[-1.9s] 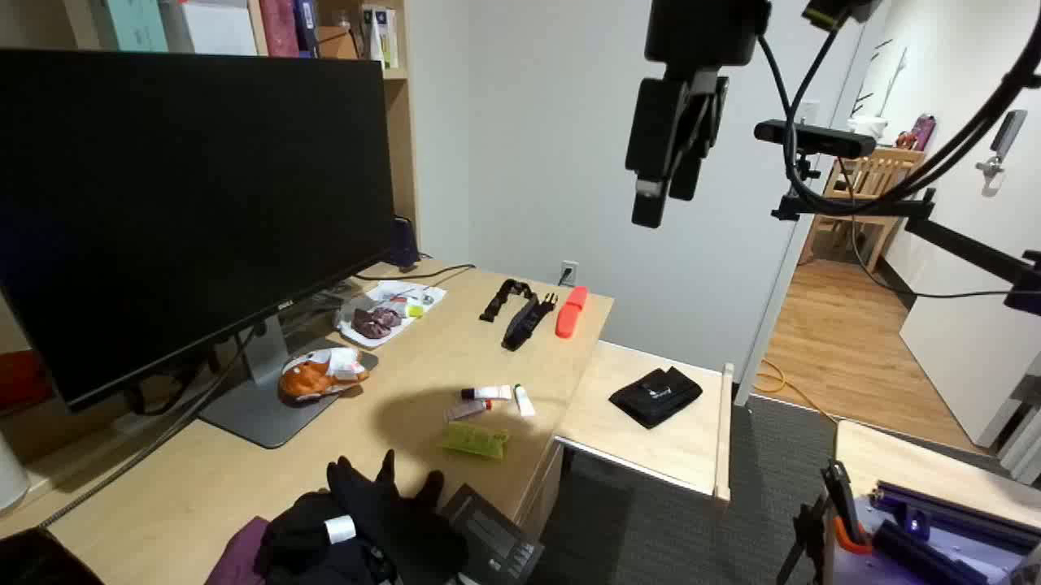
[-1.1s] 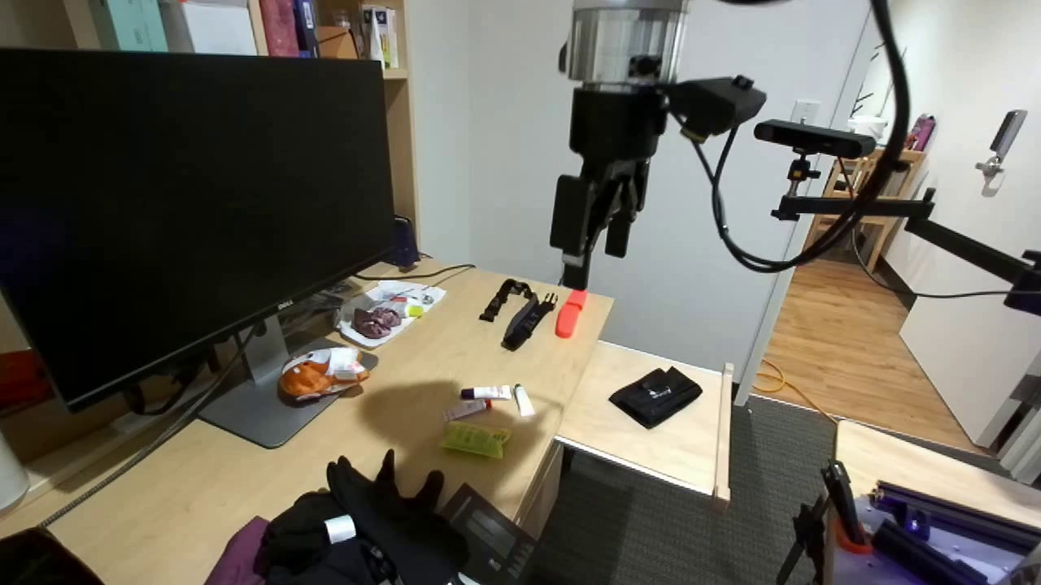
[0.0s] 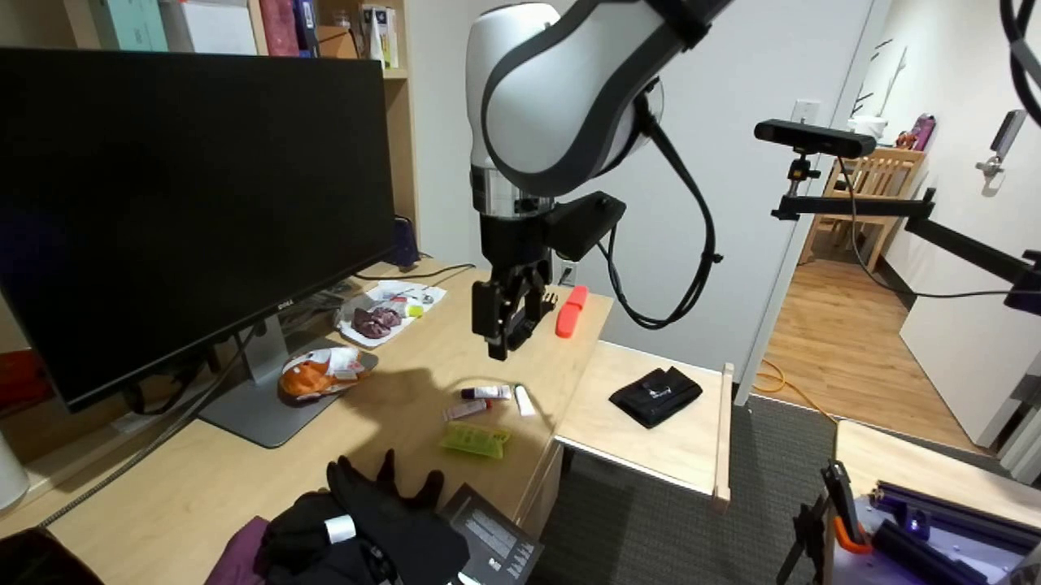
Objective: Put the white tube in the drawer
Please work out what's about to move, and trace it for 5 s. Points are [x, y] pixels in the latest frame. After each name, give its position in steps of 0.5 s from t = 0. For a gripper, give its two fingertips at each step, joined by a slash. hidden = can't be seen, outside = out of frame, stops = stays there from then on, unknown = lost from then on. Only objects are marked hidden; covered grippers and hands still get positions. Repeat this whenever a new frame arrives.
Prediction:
gripper: [533, 321]/[500, 356] [527, 319]/[485, 346] [527, 316]/[480, 334] [524, 353]/[478, 372] [524, 362]/[479, 377] [531, 371]/[486, 384] [534, 372]/[489, 384] [538, 375]/[493, 388] [558, 374]/[512, 385] [563, 371]/[518, 382] [554, 372]/[510, 384]

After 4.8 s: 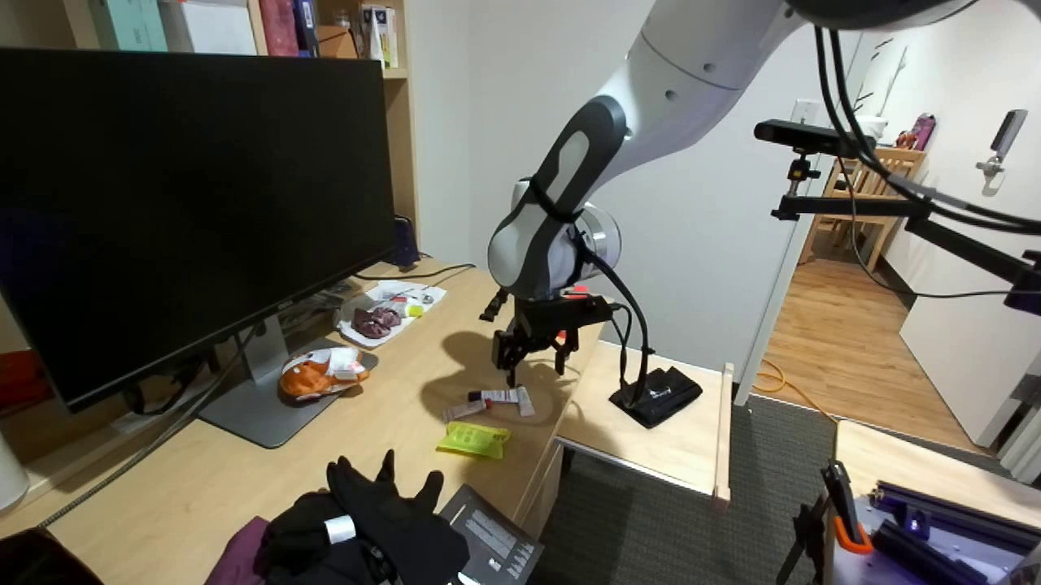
small white tube: [524, 400] [524, 400] [524, 400] [523, 399] [537, 379] [563, 350] [567, 350] [585, 334] [598, 337] [597, 345] [588, 354]
gripper: [558, 373]/[514, 384] [550, 374]/[507, 385] [538, 382]/[505, 391] [524, 389]/[513, 392] [527, 370]/[519, 372] [560, 340]/[553, 342] [562, 341]/[555, 344] [582, 326]/[574, 327] [609, 328]/[601, 329] [595, 342]/[587, 341] [589, 349]/[582, 347]

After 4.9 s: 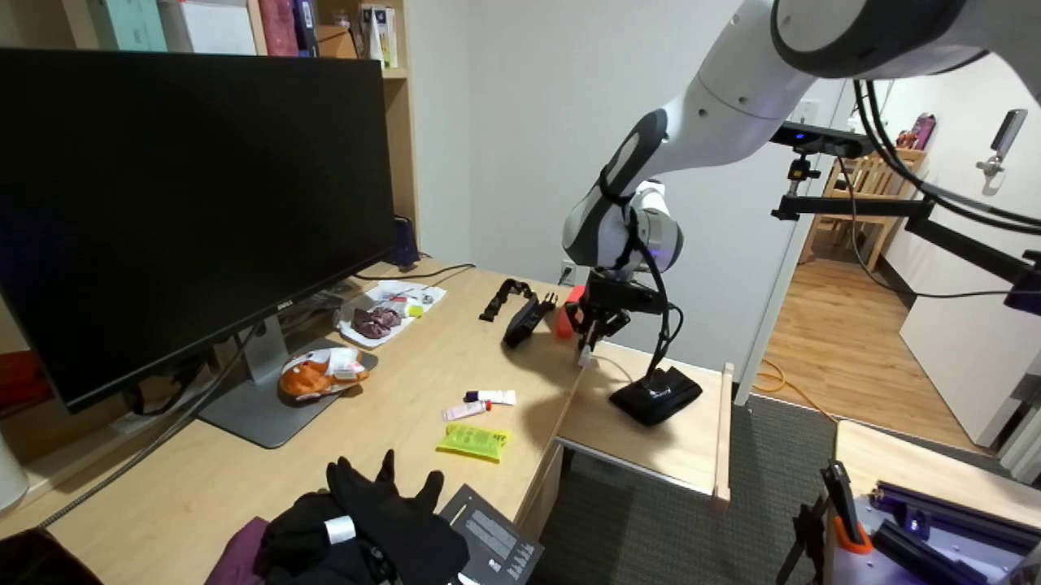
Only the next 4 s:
small white tube: [586, 353] [601, 360] [617, 367] [626, 372] [624, 375] [624, 383] stops
gripper: [589, 349]/[582, 347] [598, 347]/[591, 346] [627, 356]/[619, 355] [627, 370]/[620, 368] [626, 373]/[620, 371] [634, 381]/[621, 377] [632, 370]/[601, 361] [646, 355]/[606, 348] [677, 368]/[638, 373]

